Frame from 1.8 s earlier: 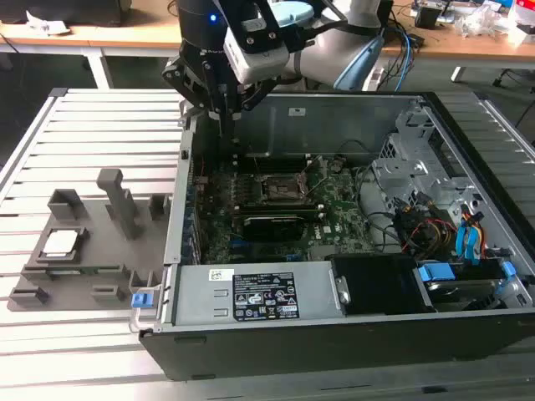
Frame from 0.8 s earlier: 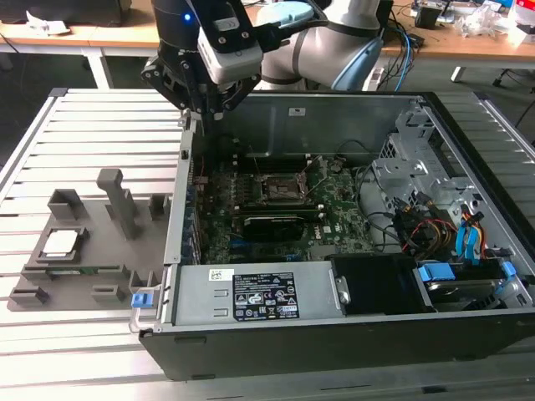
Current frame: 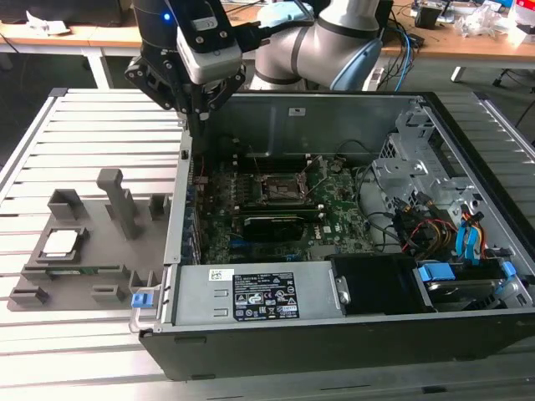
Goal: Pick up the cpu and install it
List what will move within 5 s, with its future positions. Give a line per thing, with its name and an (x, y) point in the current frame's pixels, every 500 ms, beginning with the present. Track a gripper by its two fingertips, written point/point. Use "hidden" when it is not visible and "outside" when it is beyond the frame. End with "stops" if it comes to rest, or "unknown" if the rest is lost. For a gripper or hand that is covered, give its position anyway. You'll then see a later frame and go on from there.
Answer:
gripper: (202, 149)/(202, 149) (196, 149)/(196, 149) (187, 150)/(187, 150) (180, 150)/(179, 150) (171, 150)/(170, 150) (156, 151)/(156, 151) (143, 151)/(143, 151) (136, 151)/(135, 151) (125, 152)/(124, 152) (110, 152)/(109, 152) (99, 153)/(98, 153)

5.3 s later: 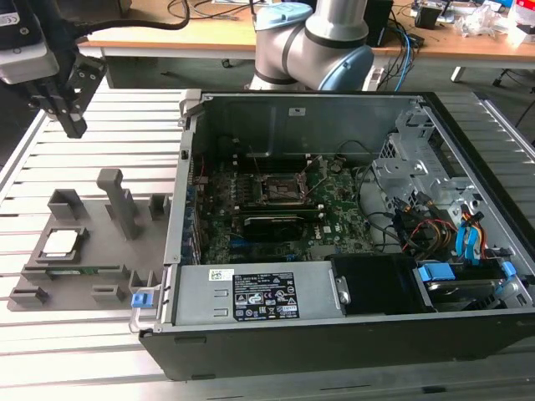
gripper: (92, 153)/(92, 153) (77, 153)/(76, 153) (64, 154)/(64, 154) (54, 155)/(54, 155) (43, 157)/(43, 157) (30, 158)/(29, 158) (20, 159)/(20, 159) (20, 159)/(19, 159) (20, 159)/(19, 159) (20, 159)/(19, 159) (35, 158)/(2, 158)

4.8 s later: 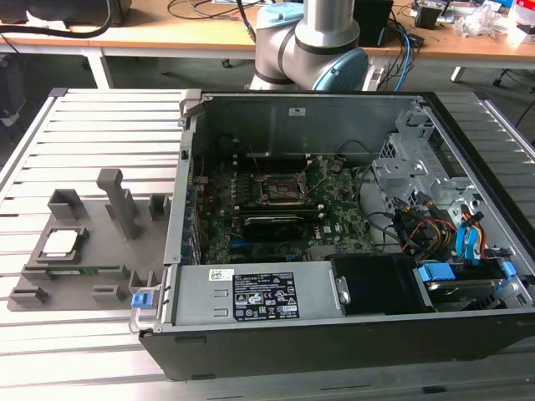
gripper: (29, 159)/(10, 159) (37, 158)/outside (37, 161)/outside (38, 163)/outside (40, 166)/(2, 166) (42, 168)/(3, 168) (43, 170)/(5, 169) (44, 171)/(6, 171) (45, 173)/(8, 173) (46, 175)/(9, 175) (48, 177)/(11, 177)

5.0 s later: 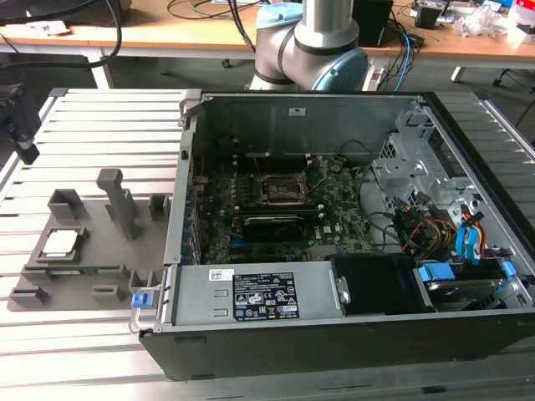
gripper: (48, 177)/(11, 177) (49, 179)/(12, 179) (50, 180)/(13, 180) (51, 182)/(15, 182) (53, 184)/(16, 184) (54, 186)/(18, 186) (55, 188)/(20, 188) (57, 190)/(21, 190) (58, 192)/(23, 192) (59, 194)/(24, 194) (61, 196)/(26, 196)

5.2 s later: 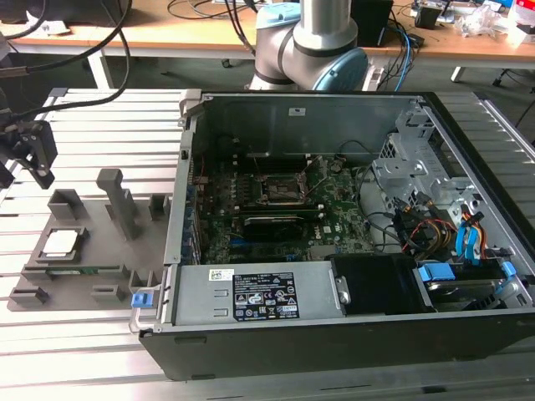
gripper: (61, 197)/(27, 197) (64, 201)/(30, 201) (67, 206)/(34, 205) (69, 213)/(36, 214) (70, 214)/(36, 217) (72, 218)/(38, 221) (73, 225)/(40, 228) (75, 229)/(42, 231) (78, 233)/(45, 235) (82, 238)/(50, 241) (88, 245)/(57, 247)

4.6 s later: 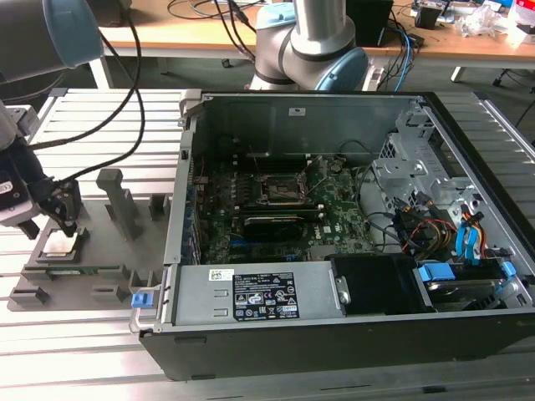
gripper: (83, 239)/(51, 242) (89, 246)/(58, 248) (90, 247)/(59, 249) (90, 248)/(60, 251) (91, 249)/(60, 252) (89, 249)/(62, 252) (89, 249)/(62, 252) (89, 249)/(62, 252) (89, 249)/(62, 252) (88, 248)/(61, 250) (87, 246)/(59, 249)

